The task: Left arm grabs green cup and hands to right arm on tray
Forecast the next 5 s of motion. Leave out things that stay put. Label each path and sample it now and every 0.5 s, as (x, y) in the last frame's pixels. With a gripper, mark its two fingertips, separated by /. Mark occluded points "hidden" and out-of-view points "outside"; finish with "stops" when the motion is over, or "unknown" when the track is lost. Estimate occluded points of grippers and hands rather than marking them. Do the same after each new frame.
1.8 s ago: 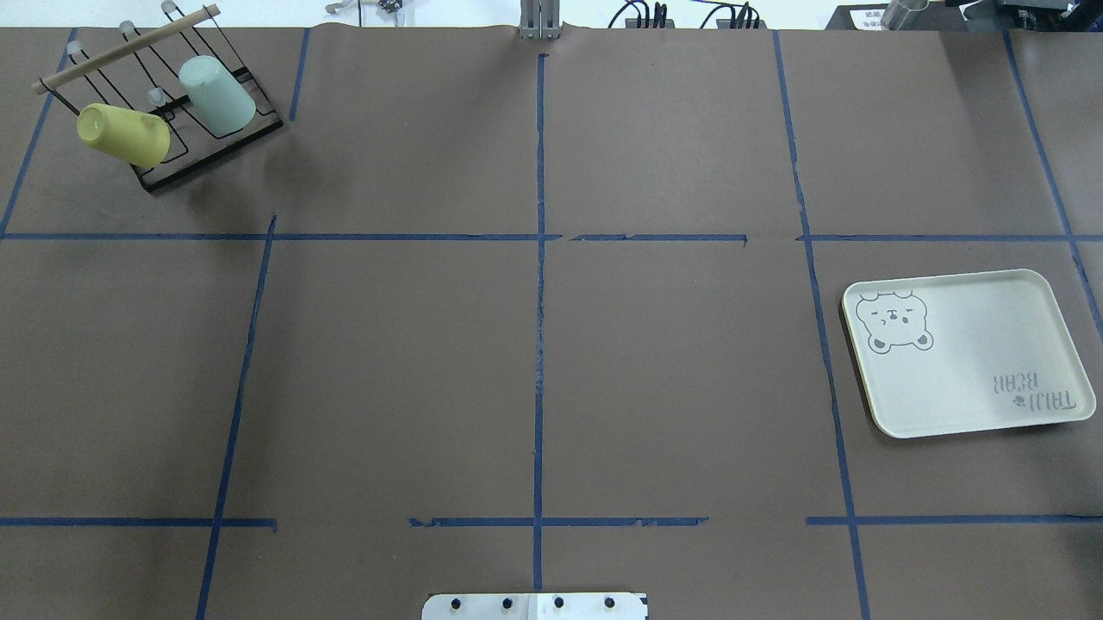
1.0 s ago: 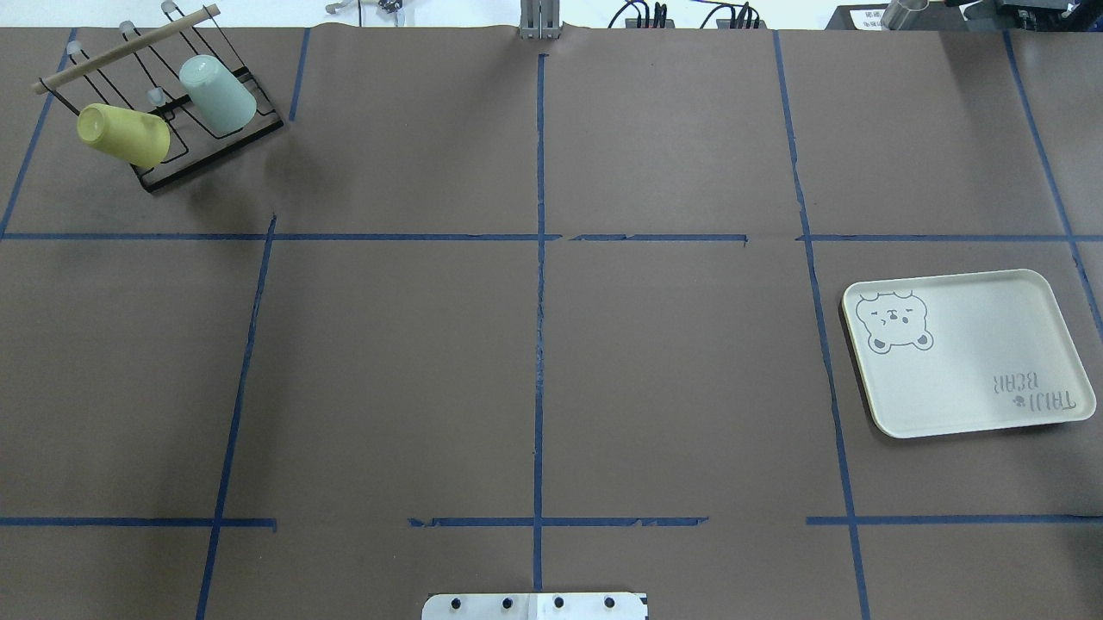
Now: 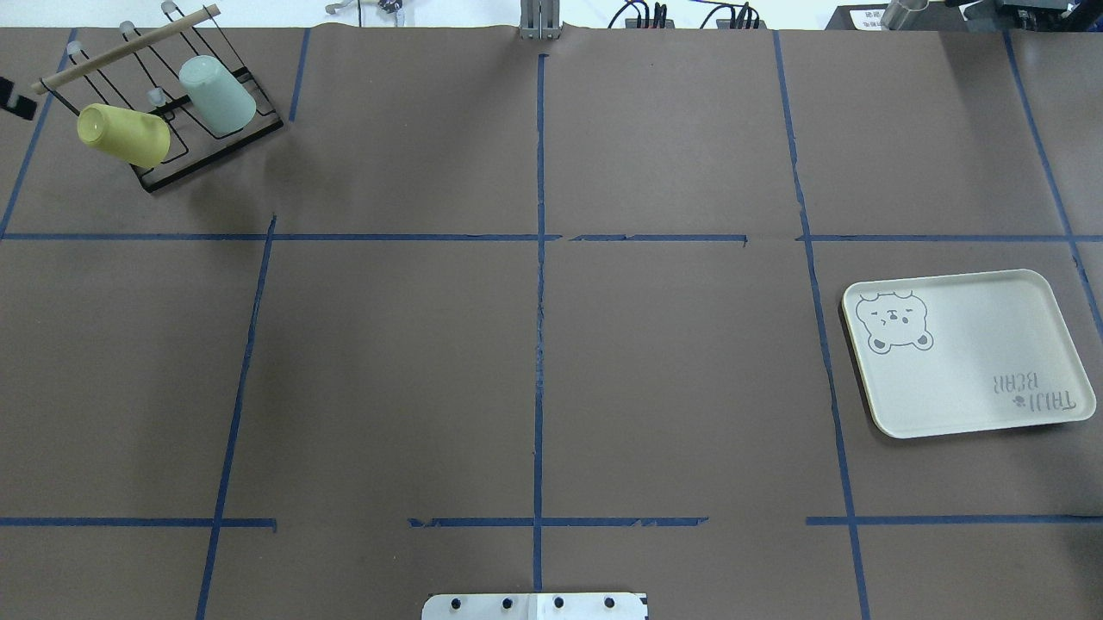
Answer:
pale green cup: (217, 95) (217, 95) (217, 95) (217, 95) (217, 95) (217, 95) (214, 87) (205, 69) (192, 45) (188, 33) (233, 74)
robot's left gripper: outside/(33, 115) (110, 74)/(180, 74) (145, 45)/(211, 47) (160, 55)/(224, 57) (174, 71)/(236, 74) (178, 80)/(239, 82) (182, 82)/(241, 84) (187, 77)/(230, 78) (156, 28)/(205, 27) (138, 7)/outside (211, 79)/(256, 62)
robot's right gripper: outside outside outside outside outside outside outside outside outside outside (1084, 277)/outside

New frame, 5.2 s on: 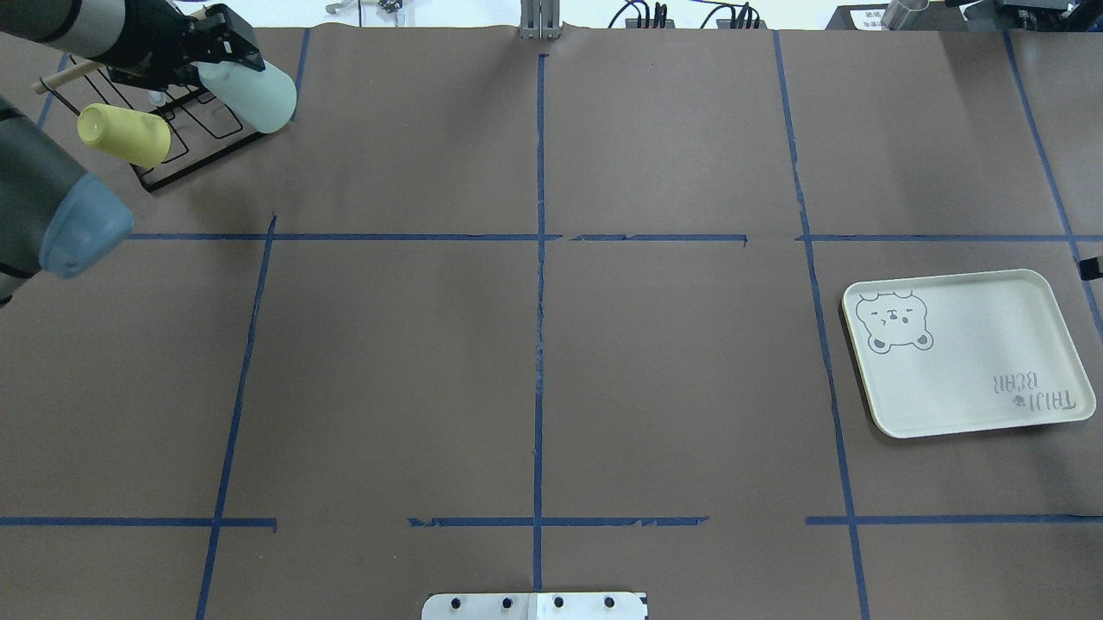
pale green cup: (252, 91) (377, 179) (460, 240) (503, 266) (520, 282) (533, 312) (547, 345) (548, 347) (546, 349) (546, 347) (548, 327)
robot's left gripper: (244, 110)/(288, 91) (361, 194)/(397, 164) (447, 261)/(476, 224) (479, 273)/(503, 232) (493, 291)/(509, 243) (513, 335)/(529, 287) (522, 354)/(538, 306) (523, 355)/(539, 306) (522, 356)/(538, 307) (522, 356)/(538, 306) (507, 359)/(529, 287)
robot's right gripper: (1038, 270)/(1097, 274) (897, 250)/(937, 272) (792, 256)/(814, 288) (666, 291)/(680, 324) (622, 339)/(623, 370) (614, 335)/(613, 367) (586, 315)/(587, 350) (563, 299)/(568, 336) (550, 294)/(555, 325) (545, 300)/(547, 314) (547, 306)/(547, 308)

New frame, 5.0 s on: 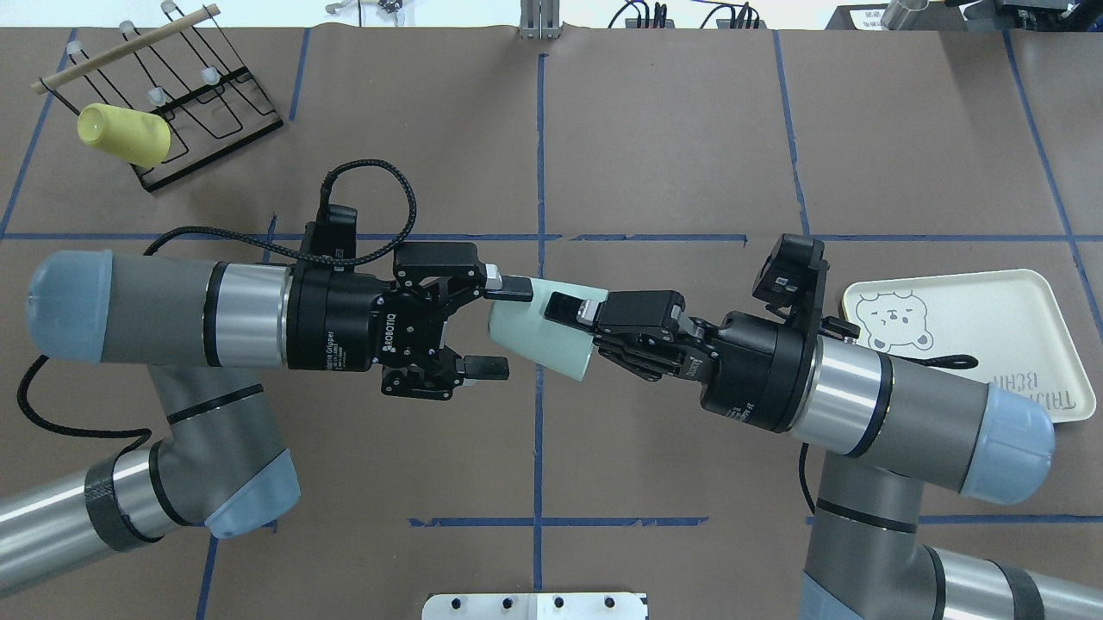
pale green cup: (548, 325) (556, 321) (565, 311) (687, 248) (838, 239) (943, 244) (1028, 253) (1046, 264) (1063, 274) (1023, 305) (984, 325)
robot's left gripper: (507, 357)/(528, 285) (485, 306)/(503, 230) (430, 227)/(457, 157) (296, 193)/(352, 157) (92, 195)/(166, 205) outside outside outside outside outside outside
robot's right gripper: (547, 306)/(547, 308) (554, 308)/(554, 309) (556, 294)/(557, 296) (663, 231)/(665, 232) (807, 232)/(809, 233) (912, 246)/(914, 246) (997, 265)/(999, 265) (1031, 283)/(1033, 282) (1029, 286)/(1031, 285) (975, 322)/(977, 322) (943, 337)/(951, 335)

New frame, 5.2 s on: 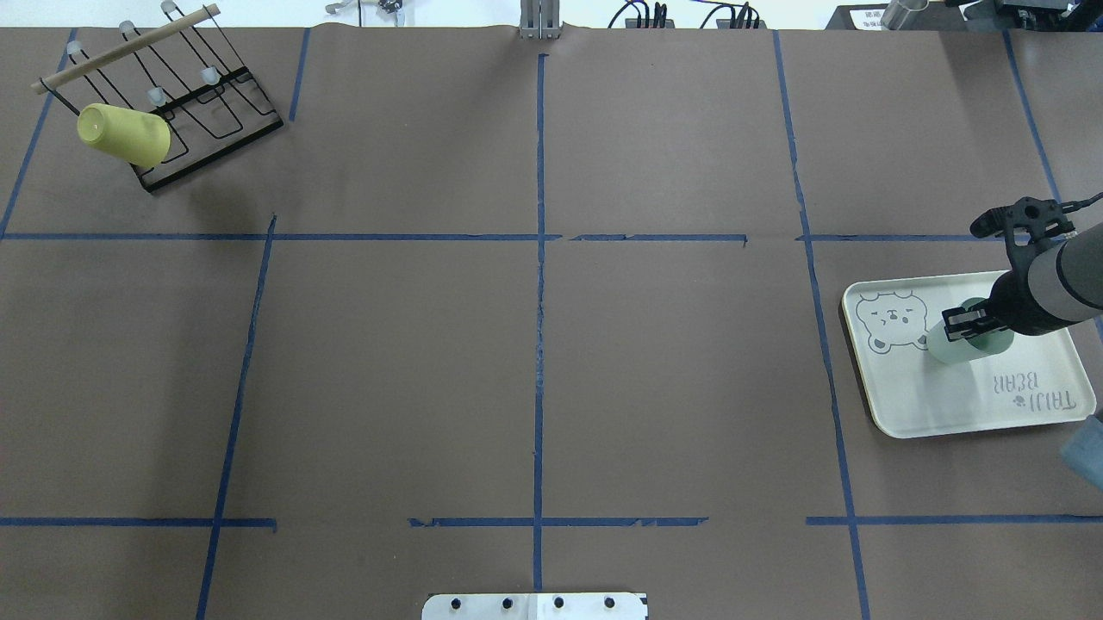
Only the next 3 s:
robot's right gripper: (931, 340)/(953, 336) (931, 323)/(995, 315) (1077, 298)/outside outside outside stops

